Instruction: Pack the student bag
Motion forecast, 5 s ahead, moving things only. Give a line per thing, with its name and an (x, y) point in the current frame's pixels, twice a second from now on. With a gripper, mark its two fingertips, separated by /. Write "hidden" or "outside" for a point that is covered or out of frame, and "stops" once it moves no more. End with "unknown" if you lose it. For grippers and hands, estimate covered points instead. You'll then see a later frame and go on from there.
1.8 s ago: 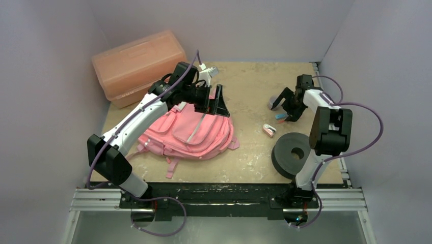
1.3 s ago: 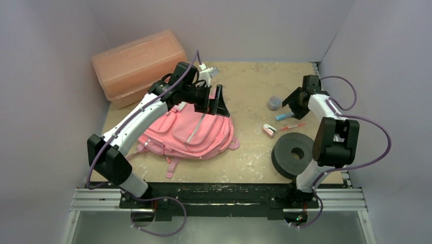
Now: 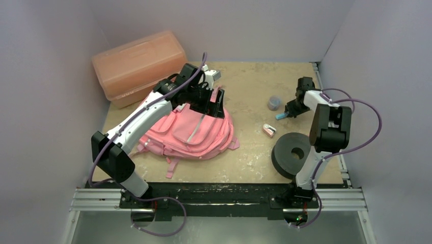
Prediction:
blue marker: (284, 116) (275, 111) (264, 111) (253, 113) (235, 116) hidden hidden hidden hidden hidden hidden
robot's left gripper: (208, 112)/(224, 117) (206, 120)/(220, 129) (205, 120)/(210, 124) (203, 116)/(208, 120) (203, 115)/(204, 116) (194, 107)/(195, 108) (192, 105)/(193, 106) (191, 104)/(192, 105) (193, 105)/(193, 106) (197, 108)/(198, 108) (201, 112)/(202, 113)
robot's right gripper: (287, 114)/(288, 116) (289, 104)/(290, 106) (269, 107)/(271, 108) (255, 107)/(257, 108) (238, 110)/(240, 111) (203, 113)/(205, 114) (192, 119)/(194, 120) (184, 110)/(189, 115) (202, 113)/(214, 118) (264, 102)/(282, 112) (310, 112)/(322, 128)

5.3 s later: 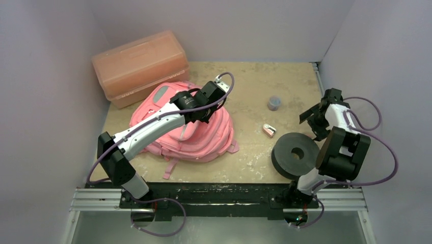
thin orange pen: hidden (304, 137) (293, 134) (291, 123) (290, 112) (279, 101) (237, 107) (207, 120) hidden hidden hidden
robot's left gripper: (203, 114)/(204, 115) (204, 115)/(205, 115) (204, 115)/(205, 116) (205, 115)/(205, 116) (204, 115)/(205, 116) (205, 115)/(206, 116) (199, 110)/(200, 111) (195, 108)/(195, 109) (194, 108)/(195, 108) (195, 109)/(196, 109) (197, 110)/(198, 110)
robot's right gripper: (302, 124)/(314, 139) (294, 129)/(303, 142) (291, 125)/(297, 134) (288, 122)/(288, 122) (292, 111)/(292, 111) (279, 100)/(279, 100) (234, 109)/(234, 109) (203, 124)/(204, 125) (189, 113)/(192, 117) (200, 109)/(207, 112) (251, 101)/(272, 104)

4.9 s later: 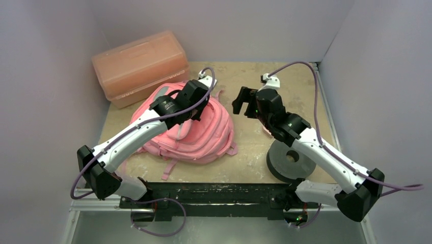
small grey round jar: hidden (274, 103) (274, 103) (273, 104) (260, 105) (235, 107) (220, 109) hidden hidden hidden hidden
robot's right gripper: (234, 102)/(254, 104) (270, 103)/(289, 109) (269, 105)/(285, 109) (268, 98)/(281, 101) (270, 101)/(281, 104) (242, 98)/(252, 96) (205, 114)/(214, 107) (198, 113)/(213, 103) (199, 115)/(208, 108) (198, 114)/(203, 111) (236, 110)/(253, 106)

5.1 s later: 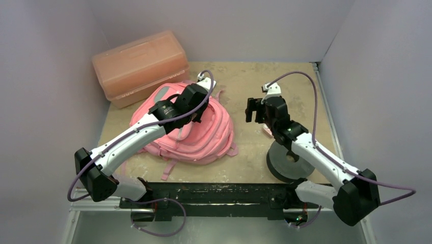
pink backpack: (184, 124) (184, 124) (184, 124) (184, 124) (184, 124) (184, 124) (184, 124) (184, 125) (185, 125) (191, 123) (195, 122)
pink and white mini stapler: (269, 130) (269, 130) (269, 130) (262, 128) (247, 125) (231, 121) (206, 121) (193, 131) hidden hidden hidden
robot's left gripper: (197, 110)/(198, 111) (198, 110)/(199, 111) (198, 111)/(199, 111) (198, 111)/(199, 111) (198, 111)/(199, 111) (198, 111)/(199, 111) (196, 109)/(197, 110) (195, 109)/(196, 110) (196, 110)/(197, 110) (205, 103)/(206, 103) (202, 111)/(214, 112)
robot's right gripper: (246, 111)/(264, 109) (251, 128)/(269, 127) (258, 126)/(277, 126) (262, 128)/(273, 128) (264, 128)/(271, 128) (246, 111)/(251, 112) (201, 113)/(204, 114) (186, 124)/(191, 125) (196, 122)/(204, 122) (219, 130)/(229, 129) (208, 143)/(218, 140)

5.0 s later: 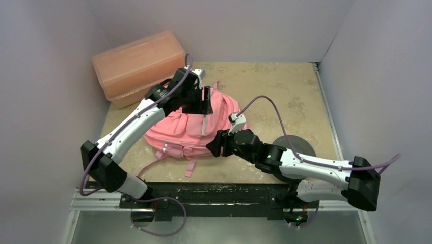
robot's left gripper: (200, 112)/(213, 112) (174, 131)/(188, 131) (171, 136)/(186, 134) (178, 137)/(186, 136) (176, 141)/(181, 139) (182, 136)/(194, 136) (203, 128)/(215, 134) (206, 126)/(218, 133) (217, 130)/(226, 140) (220, 131)/(221, 132) (205, 137)/(207, 139)
robot's right gripper: (207, 144)/(217, 141) (194, 140)/(204, 140) (197, 141)/(206, 141) (206, 140)/(207, 140) (222, 138)/(222, 138) (225, 134)/(225, 134) (224, 137)/(229, 134) (230, 136)/(230, 136) (229, 136)/(229, 135) (231, 132)/(231, 132) (233, 117)/(233, 117)

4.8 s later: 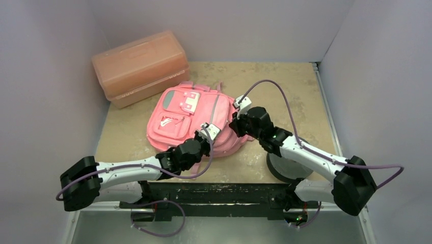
robot's left gripper: (212, 134)/(214, 135) (198, 140)/(199, 141) (197, 128)/(215, 140) (220, 119)/(229, 125) (217, 125)/(218, 126) (211, 129)/(212, 129) (210, 129)/(216, 133) (208, 125)/(218, 131) (214, 134)/(222, 142) (218, 140)/(224, 149) (211, 119)/(222, 132)
robot's right gripper: (232, 123)/(232, 123) (231, 107)/(231, 107) (235, 103)/(235, 103) (236, 106)/(236, 106) (234, 108)/(234, 108) (223, 106)/(223, 106) (227, 104)/(231, 99) (233, 105)/(249, 99) (236, 137)/(246, 139) (230, 145)/(231, 146) (224, 103)/(225, 104)

